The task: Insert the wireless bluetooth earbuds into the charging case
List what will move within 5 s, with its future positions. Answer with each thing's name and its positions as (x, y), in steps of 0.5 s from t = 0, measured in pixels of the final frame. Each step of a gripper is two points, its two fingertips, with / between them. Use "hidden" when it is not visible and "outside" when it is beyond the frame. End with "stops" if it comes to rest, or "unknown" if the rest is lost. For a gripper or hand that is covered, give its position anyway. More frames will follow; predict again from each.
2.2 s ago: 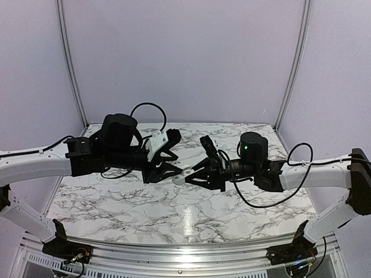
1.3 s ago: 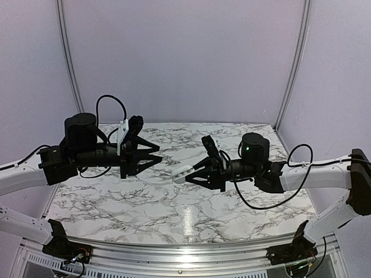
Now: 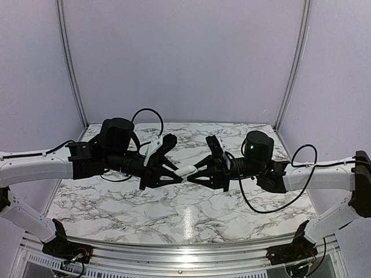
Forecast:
robot's left gripper: (181, 174)/(181, 180) (180, 173)/(180, 179) (180, 172)/(181, 178) (178, 163)/(180, 179) (175, 159)/(178, 172) (179, 158)/(183, 173) (178, 158)/(182, 172) (175, 160)/(178, 171) (161, 147)/(164, 160) (171, 170)/(172, 177) (173, 172)/(174, 178)

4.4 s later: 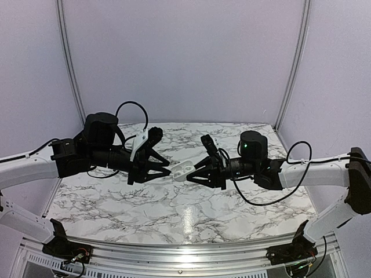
white charging case: (183, 171) (184, 172) (184, 174) (184, 179) (185, 183) (185, 185) (183, 180) (181, 180) stops
white earbud: (179, 173) (179, 174) (179, 176) (180, 181) (181, 186) (181, 187) (179, 182) (178, 184) (177, 181) stops
white earbud: (188, 168) (188, 168) (188, 171) (189, 175) (189, 180) (189, 182) (187, 177) stops
robot's left gripper: (168, 164)/(169, 173) (172, 173)/(173, 178) (176, 173)/(176, 175) (176, 178)/(176, 179) (178, 187)/(178, 188) (178, 188)/(178, 189) (174, 177)/(175, 183) (172, 165)/(174, 173) (176, 167)/(177, 172) (181, 172)/(182, 178) (181, 175)/(181, 177)
robot's right gripper: (188, 177)/(188, 172) (188, 178)/(187, 173) (187, 178)/(187, 174) (188, 183)/(187, 178) (188, 190)/(188, 185) (188, 190)/(188, 186) (187, 186)/(186, 181) (186, 187)/(185, 181) (186, 186)/(185, 181) (183, 185)/(182, 180) (183, 186)/(183, 181)

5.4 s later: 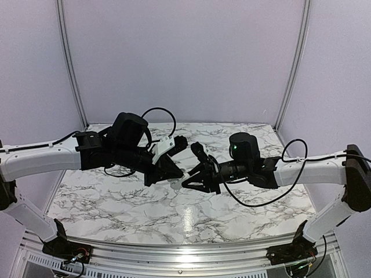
white charging case: (180, 180) (181, 176) (181, 171) (181, 172) (180, 174) (180, 175) (179, 175) (178, 175) (178, 174) (180, 170) (181, 170)
white earbud: (175, 182) (177, 177) hidden (177, 174) hidden hidden hidden hidden hidden hidden hidden
white earbud: (184, 177) (187, 173) (185, 168) (185, 169) hidden hidden hidden hidden hidden hidden hidden
robot's left gripper: (181, 175)/(182, 176) (184, 171)/(184, 172) (179, 160)/(182, 170) (166, 153)/(173, 176) (177, 172)/(179, 195) (179, 171)/(182, 191) (178, 171)/(182, 188) (177, 172)/(180, 186) (176, 168)/(181, 189) (165, 155)/(170, 173) (169, 159)/(172, 171)
robot's right gripper: (183, 185)/(183, 180) (184, 181)/(184, 176) (184, 177)/(184, 172) (184, 179)/(184, 173) (184, 179)/(184, 174) (185, 177)/(184, 172) (183, 177)/(183, 173) (183, 177)/(183, 174) (182, 175)/(182, 172) stops

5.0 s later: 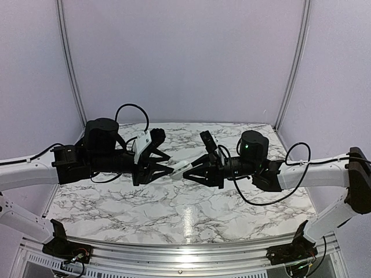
white charging case: (181, 170) (181, 171) (180, 171) (180, 169) (181, 169) (182, 168) (183, 167) (183, 172) (184, 176) (184, 179) (184, 180)
white earbud: hidden (176, 174) (176, 174) (177, 172) (177, 171) (177, 170) (179, 170) (179, 170) (179, 174) (179, 180) (179, 182)
white earbud: hidden (185, 168) (186, 168) (186, 166) (186, 166) (187, 165) (189, 165) (188, 169) (188, 173) (189, 176) (189, 177)
robot's left gripper: (168, 158)/(172, 170) (166, 153)/(170, 163) (153, 147)/(157, 159) (165, 166)/(165, 175) (171, 172)/(172, 178) (173, 171)/(174, 174) (176, 170)/(176, 171) (175, 167)/(175, 167) (175, 176)/(175, 176) (174, 179)/(174, 179) (173, 182)/(173, 182)
robot's right gripper: (184, 175)/(184, 170) (185, 178)/(184, 174) (185, 177)/(184, 172) (185, 175)/(184, 170) (185, 175)/(184, 170) (186, 175)/(185, 170) (187, 175)/(186, 169) (187, 180)/(187, 175) (187, 182)/(187, 177) (188, 186)/(187, 180) (189, 187)/(187, 181)

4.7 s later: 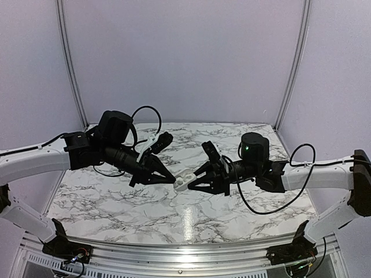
white charging case: (184, 180) (184, 181) (185, 181) (186, 183) (185, 183) (183, 183) (182, 184) (181, 185) (177, 179) (178, 175) (178, 173)
white earbud: (179, 181) (179, 183) (180, 185) (181, 187) (181, 186) (180, 186) (179, 185) hidden (175, 182) (175, 177) (175, 175)
white earbud: (189, 177) (190, 177) (190, 178) (190, 181) (189, 180) (188, 180) (187, 180) hidden (181, 176) (182, 172) (182, 170)
robot's left gripper: (174, 181)/(174, 181) (173, 183)/(173, 183) (175, 183)/(175, 183) (177, 188)/(177, 188) (173, 176)/(173, 183) (165, 164)/(167, 178) (176, 173)/(177, 181) (178, 175)/(180, 182) (176, 169)/(178, 174) (179, 167)/(181, 172) (165, 155)/(170, 166)
robot's right gripper: (189, 187)/(187, 181) (189, 187)/(187, 181) (190, 188)/(187, 182) (190, 191)/(188, 186) (188, 188)/(187, 182) (188, 188)/(186, 182) (187, 190)/(185, 184) (185, 188)/(183, 184) (182, 181)/(182, 179) (181, 183)/(181, 181) (182, 176)/(183, 173)

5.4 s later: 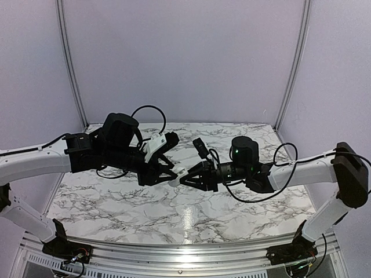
robot's left gripper: (172, 167)/(176, 177) (169, 163)/(172, 170) (159, 158)/(162, 164) (168, 171)/(169, 174) (170, 172)/(171, 175) (170, 173)/(171, 175) (172, 175)/(172, 175) (171, 178)/(171, 179) (173, 180)/(173, 181) (174, 180)/(174, 182) (163, 161)/(167, 173)

